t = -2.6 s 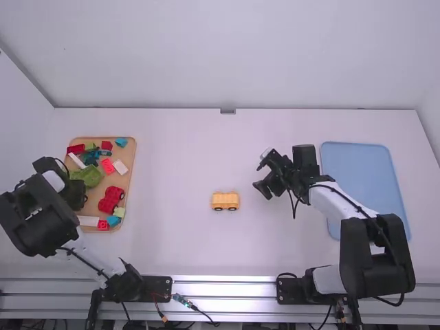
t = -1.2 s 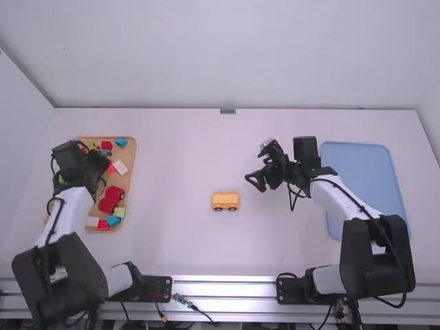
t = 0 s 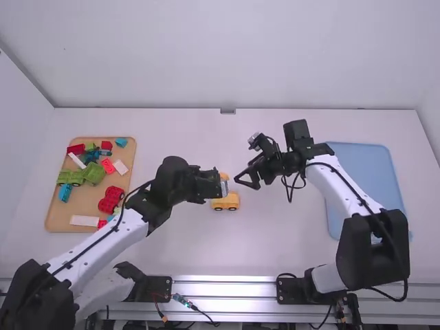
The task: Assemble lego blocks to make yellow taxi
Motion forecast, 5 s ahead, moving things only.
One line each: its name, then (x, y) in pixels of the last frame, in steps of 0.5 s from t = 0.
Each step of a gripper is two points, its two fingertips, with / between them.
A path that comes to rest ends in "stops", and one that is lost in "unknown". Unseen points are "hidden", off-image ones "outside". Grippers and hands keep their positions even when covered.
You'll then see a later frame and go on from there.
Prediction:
yellow curved roof block: (220, 179) (222, 179) (224, 179) (227, 179) (230, 179) (230, 179) (231, 178) (232, 177) (231, 179) stops
robot's left gripper: (215, 171)/(216, 176) (213, 176)/(214, 180) (218, 170)/(219, 174) (224, 172)/(224, 177) (227, 173)/(227, 177) (227, 173)/(227, 177) (228, 167)/(228, 186) (218, 162)/(225, 192) (214, 155)/(218, 187) (222, 164)/(223, 192) (228, 170)/(227, 195)
robot's right gripper: (236, 179)/(249, 164) (233, 180)/(243, 169) (227, 183)/(236, 171) (229, 182)/(236, 173) (229, 181)/(235, 174) (230, 180)/(234, 176) (231, 179)/(234, 175) (234, 178)/(237, 173) (238, 180)/(239, 173) (235, 185)/(235, 177) (234, 185)/(234, 177)

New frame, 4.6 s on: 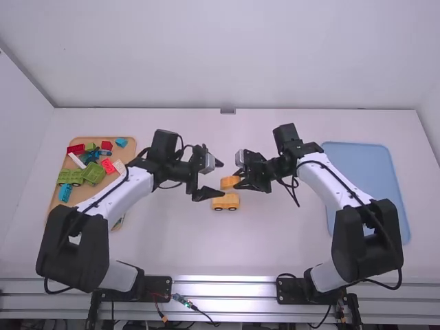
yellow curved roof block: (230, 182) (230, 181) (230, 181) (230, 183) (231, 181) (231, 180) (218, 182) (214, 188) (215, 190) stops
robot's left gripper: (223, 165)/(224, 192) (229, 172)/(228, 195) (227, 171)/(228, 191) (227, 173)/(229, 189) (228, 178)/(229, 186) (228, 177)/(229, 184) (212, 180)/(213, 186) (212, 183)/(212, 190) (213, 188)/(213, 195) (212, 192)/(213, 199) (213, 197)/(213, 203)
robot's right gripper: (235, 185)/(235, 177) (234, 185)/(234, 177) (234, 185)/(234, 177) (235, 187)/(234, 179) (235, 186)/(235, 178) (236, 195)/(234, 170) (245, 192)/(246, 164) (232, 213)/(237, 186) (228, 212)/(230, 187) (224, 210)/(224, 187) (225, 212)/(228, 190)

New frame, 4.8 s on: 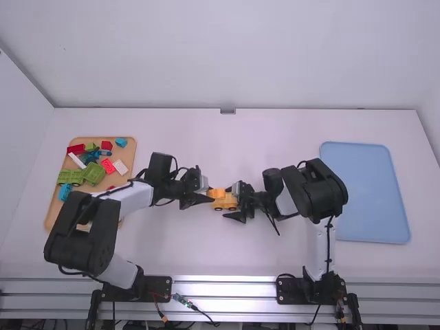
yellow curved roof block: (216, 193) (217, 193) (217, 194) (218, 193) (219, 198) (224, 199) (225, 200) (225, 201) (227, 201) stops
robot's left gripper: (213, 191)/(214, 197) (213, 194)/(214, 200) (219, 194)/(219, 200) (216, 191)/(216, 197) (216, 194)/(216, 201) (223, 197)/(223, 203) (224, 196)/(224, 203) stops

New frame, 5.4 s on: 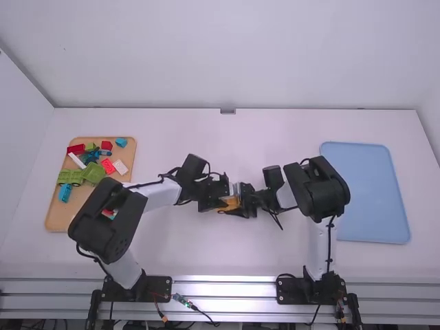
yellow wheeled car base: (228, 204) (228, 204) (228, 204) (228, 204) (224, 201) (275, 192) (325, 184) (356, 183) (357, 193) stops
yellow curved roof block: (229, 201) (228, 200) (228, 199) (227, 199) (224, 197) (275, 189) (326, 181) (357, 180) (359, 190) stops
robot's left gripper: (226, 196)/(227, 205) (226, 193)/(228, 209) (218, 186)/(223, 211) (189, 165)/(199, 191) (184, 170)/(195, 195) (183, 165)/(195, 190) (174, 147)/(192, 168) (174, 148)/(192, 168) (173, 148)/(192, 167) (172, 155)/(191, 169) (177, 154)/(204, 164)
robot's right gripper: (226, 211)/(226, 196) (226, 210)/(226, 196) (226, 210)/(226, 196) (226, 213)/(226, 192) (222, 207)/(222, 193) (271, 171)/(280, 161) (339, 171)/(355, 171) (353, 184)/(371, 189) (341, 186)/(369, 194) (338, 169)/(371, 174) (290, 171)/(322, 164)

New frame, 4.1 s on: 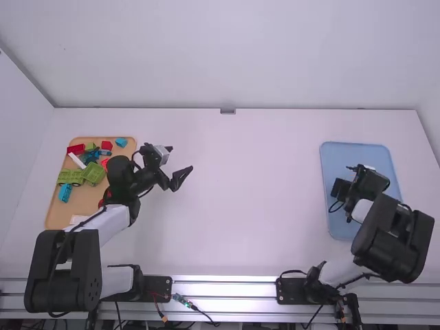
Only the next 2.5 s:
robot's left gripper: (173, 148)/(192, 167) (173, 154)/(192, 166) (180, 156)/(207, 167) (162, 152)/(185, 159) (137, 177)/(151, 178) (146, 199)/(149, 199)
robot's right gripper: (341, 183)/(369, 191) (333, 165)/(366, 169) (281, 174)/(312, 166) (301, 167)/(326, 167) (310, 179)/(325, 180) (311, 194)/(315, 194)

